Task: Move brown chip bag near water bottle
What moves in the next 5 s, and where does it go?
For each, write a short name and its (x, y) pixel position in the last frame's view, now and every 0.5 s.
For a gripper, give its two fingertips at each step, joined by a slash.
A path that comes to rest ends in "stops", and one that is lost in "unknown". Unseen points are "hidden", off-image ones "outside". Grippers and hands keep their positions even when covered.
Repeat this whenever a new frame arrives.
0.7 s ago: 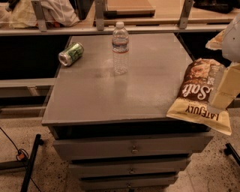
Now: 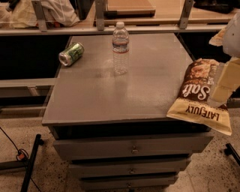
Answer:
brown chip bag: (201, 95) (201, 95) (201, 95) (201, 95) (201, 95) (199, 94) (194, 88) (190, 78) (184, 67) (176, 62) (169, 64)
robot gripper: (212, 104)/(210, 42) (218, 93)/(222, 38) (224, 82)/(234, 35) (220, 89)/(230, 50) (210, 94)/(217, 66) (201, 93)/(208, 71) (195, 82)/(199, 67) (191, 66)/(195, 57) (187, 54)/(190, 46) (179, 47)/(181, 41) (172, 48)/(175, 42)

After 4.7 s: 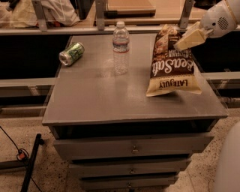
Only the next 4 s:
brown chip bag: (173, 63) (167, 64) (161, 66) (155, 69) (149, 72) (146, 73) (144, 71) stops
robot gripper: (175, 47)/(178, 41) (171, 48)/(174, 43) (167, 49)/(169, 44) (162, 51)/(164, 47) (156, 54)/(159, 50) (153, 55)/(156, 51) (151, 53)/(154, 49) (151, 54)/(154, 51) (147, 54)/(153, 52)

